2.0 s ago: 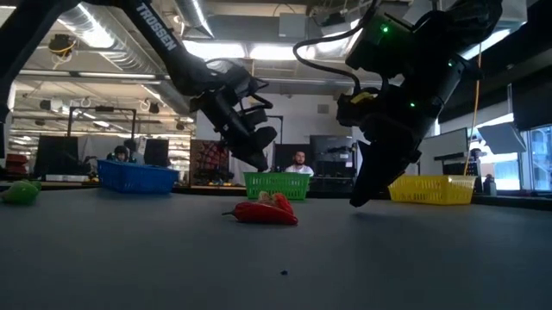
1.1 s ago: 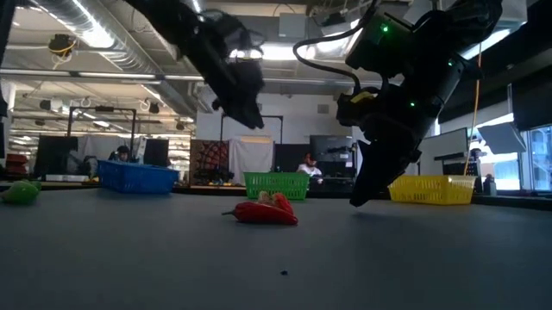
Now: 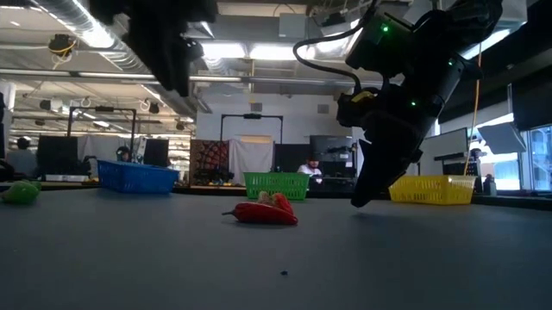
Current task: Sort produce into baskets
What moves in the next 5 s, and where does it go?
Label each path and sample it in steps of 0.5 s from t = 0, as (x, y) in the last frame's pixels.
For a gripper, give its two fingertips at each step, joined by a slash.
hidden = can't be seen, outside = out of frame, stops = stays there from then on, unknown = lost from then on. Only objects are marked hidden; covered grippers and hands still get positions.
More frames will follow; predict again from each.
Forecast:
small red chili pepper: hidden hidden hidden hidden hidden hidden hidden (183, 138) (227, 120) (264, 111) (267, 140)
robot's left gripper: (184, 95)/(170, 90) (128, 93)/(90, 83) (50, 127)/outside outside outside outside (70, 176)/(58, 176) (187, 144)/(182, 145) (250, 126)/(249, 127) (270, 105)/(271, 106) (271, 150)/(272, 151)
robot's right gripper: (353, 205)/(357, 205) (353, 205)/(357, 205) (344, 199)/(349, 200) (343, 198)/(348, 199) (343, 198)/(348, 199) (343, 198)/(348, 199) (343, 198)/(348, 199) (342, 198)/(347, 199) (341, 197)/(347, 198) (324, 184)/(331, 187) (317, 177)/(324, 181)

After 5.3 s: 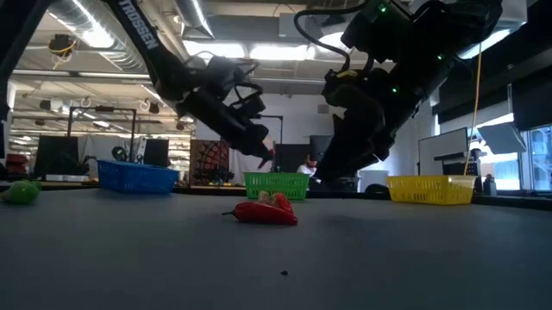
robot's left gripper: (270, 155)/(271, 156) (267, 155)/(271, 156) (267, 123)/(274, 123) (248, 80)/(251, 78) (181, 95)/(177, 90) (121, 123)/(116, 118) (74, 156)/(67, 154) (47, 172)/(35, 173) (35, 185)/(20, 188) (31, 188)/(15, 192) (33, 190)/(15, 193)

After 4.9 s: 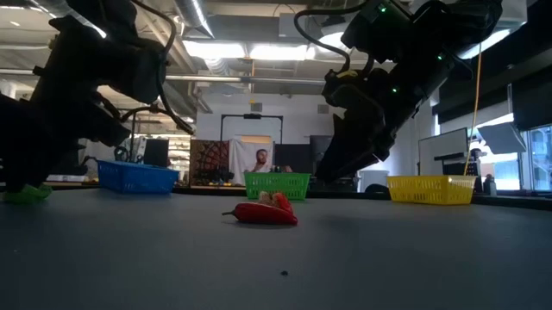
green pepper: (22, 195) (22, 195) (24, 195) (56, 184) (103, 158) (141, 147) (155, 144) hidden hidden hidden hidden
robot's left gripper: (29, 189)/(11, 192) (29, 192)/(11, 195) (15, 202)/(4, 205) (48, 193)/(43, 194) (96, 165)/(93, 164) (137, 154)/(137, 154) (152, 148)/(154, 149) (151, 143)/(153, 144) (142, 145)/(148, 148) (143, 146)/(148, 150) (150, 120)/(154, 121)

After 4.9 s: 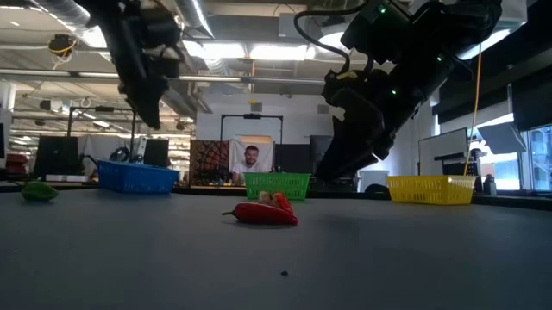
green pepper: (39, 192) (39, 192) (39, 192) (39, 192) (44, 190) (68, 184) (79, 185) stops
robot's left gripper: (153, 126)/(157, 128) (114, 119)/(115, 115) (86, 138)/(80, 135) (37, 168)/(21, 169) (38, 182)/(23, 185) (37, 194)/(26, 198) (61, 173)/(59, 173) (52, 160)/(44, 161) (93, 152)/(92, 156) (91, 153)/(95, 161) (81, 161)/(88, 171)

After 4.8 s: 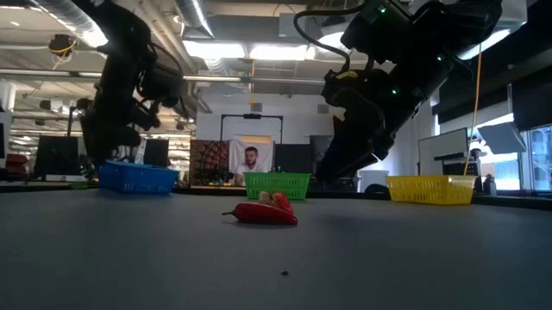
green pepper: (79, 185) (79, 185) (79, 185) hidden hidden hidden hidden (123, 146) (182, 118) (224, 99) (257, 86)
robot's left gripper: (90, 156)/(96, 165) (74, 166)/(80, 176) (76, 173)/(83, 182) (78, 176)/(86, 187) (76, 182)/(81, 194) (82, 189)/(82, 191) (90, 170)/(91, 173) (121, 146)/(123, 148) (188, 116)/(189, 114) (227, 97)/(227, 94) (266, 82)/(266, 78)
robot's right gripper: (317, 178)/(324, 181) (317, 178)/(324, 181) (317, 178)/(324, 181) (317, 179)/(324, 182) (318, 179)/(325, 182) (318, 179)/(325, 182) (318, 179)/(325, 182) (317, 178)/(324, 181) (315, 177)/(323, 180) (280, 134)/(288, 147) (259, 89)/(268, 111)

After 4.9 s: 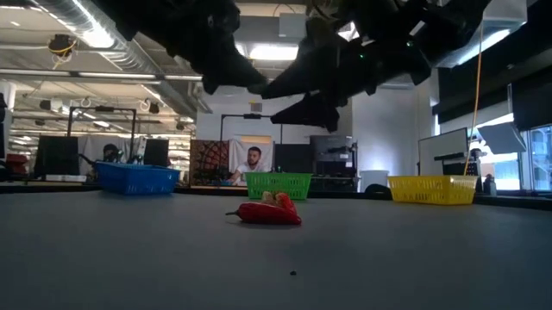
green pepper: (257, 86) hidden hidden (292, 93) (351, 124) (396, 153) (415, 168) hidden hidden hidden hidden
robot's left gripper: (261, 83)/(262, 80) (273, 76)/(273, 72) (272, 78)/(273, 74) (261, 90)/(262, 81) (263, 98)/(265, 92) (264, 102)/(267, 96) (266, 100)/(268, 94) stops
robot's right gripper: (261, 96)/(271, 120) (257, 78)/(261, 91) (259, 87)/(260, 88) (287, 109)/(288, 110) (355, 139)/(356, 139) (400, 160)/(401, 159) (417, 177)/(419, 176) (418, 177)/(426, 176) (363, 137)/(369, 140) (320, 97)/(318, 112) (294, 121)/(289, 134)

